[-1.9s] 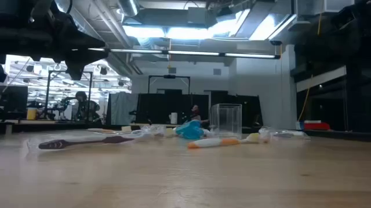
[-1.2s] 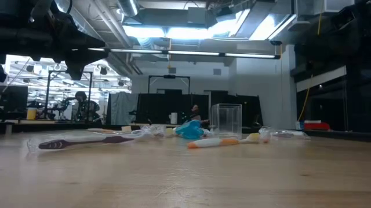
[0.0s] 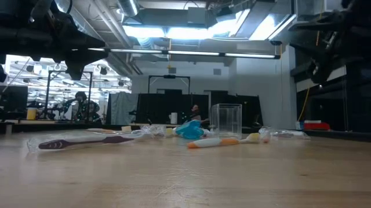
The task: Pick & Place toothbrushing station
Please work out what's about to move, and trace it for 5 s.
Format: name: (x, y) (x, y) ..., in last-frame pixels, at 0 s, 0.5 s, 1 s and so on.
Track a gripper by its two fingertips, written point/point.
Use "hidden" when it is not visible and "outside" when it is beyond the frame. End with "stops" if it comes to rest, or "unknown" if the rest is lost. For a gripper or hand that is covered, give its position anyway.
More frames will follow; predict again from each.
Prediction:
wrapped orange toothbrush: (263, 135) (263, 135) (263, 135) (263, 135) (263, 135) (263, 135) (263, 135) (263, 135) (263, 131) (254, 113) (234, 64)
robot's left gripper: (109, 56)/(106, 47) (111, 47)/(110, 37) outside outside outside outside outside outside outside outside outside
robot's right gripper: (295, 26)/(289, 43) outside outside outside (284, 33)/(297, 41) (266, 104)/(281, 109) (260, 114)/(274, 118) (258, 128)/(272, 131) (262, 136)/(269, 137) (249, 120)/(250, 121) (233, 41)/(234, 41)

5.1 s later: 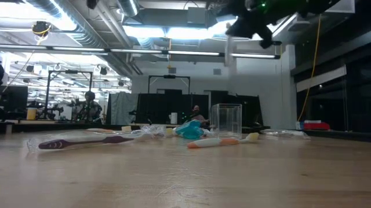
wrapped orange toothbrush: (230, 52) (220, 67) (217, 83) (220, 98) (221, 107) (224, 97) (225, 100) (224, 104) (223, 106) (222, 106) (217, 106)
robot's left gripper: outside (129, 13)/(132, 3) (127, 10)/(132, 0) (129, 18)/(134, 7) (130, 18)/(135, 7) (129, 17)/(134, 6) (129, 17)/(134, 6) (129, 15)/(134, 5) (130, 14)/(135, 4) (135, 0)/outside outside
robot's right gripper: (226, 33)/(227, 34) (214, 54)/(214, 55) (210, 72)/(211, 73) (212, 84)/(212, 84) (209, 93)/(210, 94) (212, 79)/(216, 83) (222, 72)/(226, 77) (231, 75)/(236, 80) (250, 92)/(256, 95) (243, 112)/(247, 115) (231, 113)/(235, 116)

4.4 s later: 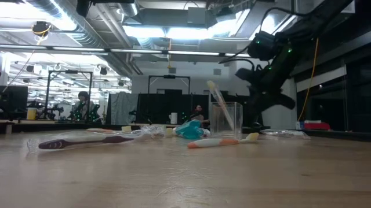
wrapped orange toothbrush: (223, 106) (218, 106) (214, 106) (210, 106) stops
blue mouthwash bottle: (192, 133) (191, 133) (191, 133) (191, 133) (191, 133) (191, 133) (191, 133) (191, 133) (199, 134) (205, 134) (205, 134)
robot's left gripper: (135, 1)/outside outside (133, 1)/outside (128, 65)/(137, 56) (154, 103)/(169, 91) (167, 123)/(181, 111) (167, 125)/(179, 113) (166, 127)/(179, 115) (181, 135)/(194, 123) (182, 138)/(191, 131) (183, 135)/(188, 131)
robot's right gripper: (246, 113)/(250, 115) (233, 115)/(237, 118) (233, 111)/(237, 114) (241, 45)/(244, 50) (252, 20)/(255, 30) (253, 11)/(255, 23) outside/(253, 12) outside/(253, 5) outside/(253, 3) outside outside

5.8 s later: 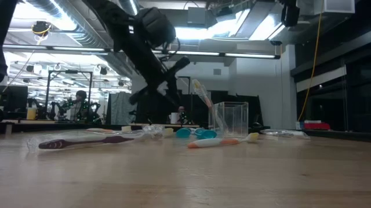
blue mouthwash bottle: (183, 133) (183, 133) (183, 133) (182, 118) (181, 103) (187, 80) (216, 41) (232, 64) (227, 78) (222, 92) (222, 102)
robot's left gripper: (178, 109)/(181, 106) (170, 118)/(182, 111) (180, 128)/(191, 123) (176, 135)/(186, 132) (176, 133)/(181, 131) (186, 79)/(191, 76) (223, 35)/(227, 30) (236, 57)/(239, 53) (229, 68)/(233, 66) (228, 79)/(231, 78) (223, 83)/(227, 81)

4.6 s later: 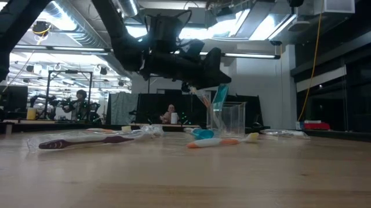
blue mouthwash bottle: (221, 95) (223, 104) (225, 114) (225, 118) stops
blue mouthwash bottle: (202, 134) (200, 134) (198, 134) (198, 134) (198, 134) (198, 134) (198, 134) (197, 134) (190, 133) (199, 58) (215, 66)
robot's left gripper: (226, 83)/(229, 81) (221, 84)/(227, 81) (219, 77)/(227, 72) (162, 104)/(172, 101) (177, 124)/(187, 118) (180, 129)/(192, 122) (183, 128)/(194, 121) (188, 142)/(200, 136) (188, 140)/(194, 138) (206, 57)/(210, 52) (222, 50)/(224, 46)

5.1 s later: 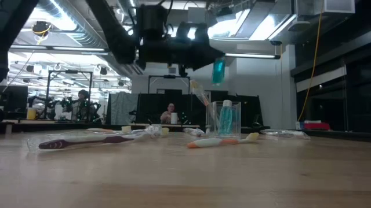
blue mouthwash bottle: (219, 68) (215, 83) (216, 90) (220, 107) (223, 117) stops
wrapped white toothbrush: (151, 131) (151, 131) (151, 131) (151, 131) (151, 131) (151, 131) (151, 131) (152, 127) (158, 104) (201, 46) (237, 58)
wrapped purple toothbrush: (93, 141) (93, 141) (93, 141) (93, 141) (93, 141) (93, 141) (93, 141) (95, 141) (107, 142) stops
robot's left gripper: (220, 58)/(223, 55) (216, 72)/(219, 70) (214, 78)/(218, 75) (214, 87)/(220, 84) (202, 70)/(212, 66) (129, 97)/(137, 96) (141, 106)/(148, 103) (144, 133)/(154, 130) (170, 98)/(170, 98) (206, 20)/(206, 20) (240, 26)/(240, 25)

